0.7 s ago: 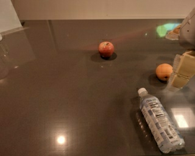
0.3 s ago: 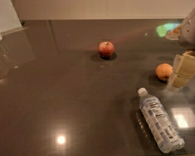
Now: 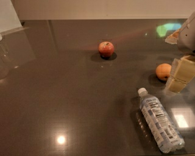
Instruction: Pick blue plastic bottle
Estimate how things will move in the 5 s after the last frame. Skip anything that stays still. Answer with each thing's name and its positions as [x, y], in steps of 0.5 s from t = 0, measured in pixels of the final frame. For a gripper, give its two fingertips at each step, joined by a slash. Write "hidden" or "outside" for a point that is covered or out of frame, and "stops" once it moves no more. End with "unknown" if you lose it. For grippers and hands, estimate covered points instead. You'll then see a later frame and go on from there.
blue plastic water bottle: [161, 122] [161, 122] [161, 122] [161, 122] [161, 122] [161, 122] [161, 122] [161, 120] [163, 116] [165, 100] [162, 83]
robot gripper: [167, 92]/[166, 41] [157, 105]/[166, 55] [149, 114]/[167, 67] [143, 120]/[167, 79] [136, 126]/[167, 91] [135, 133]/[169, 104] [137, 137]/[171, 111] [147, 130]/[165, 116] [152, 124]/[166, 111] [155, 108]/[170, 91] [154, 92]/[167, 72]

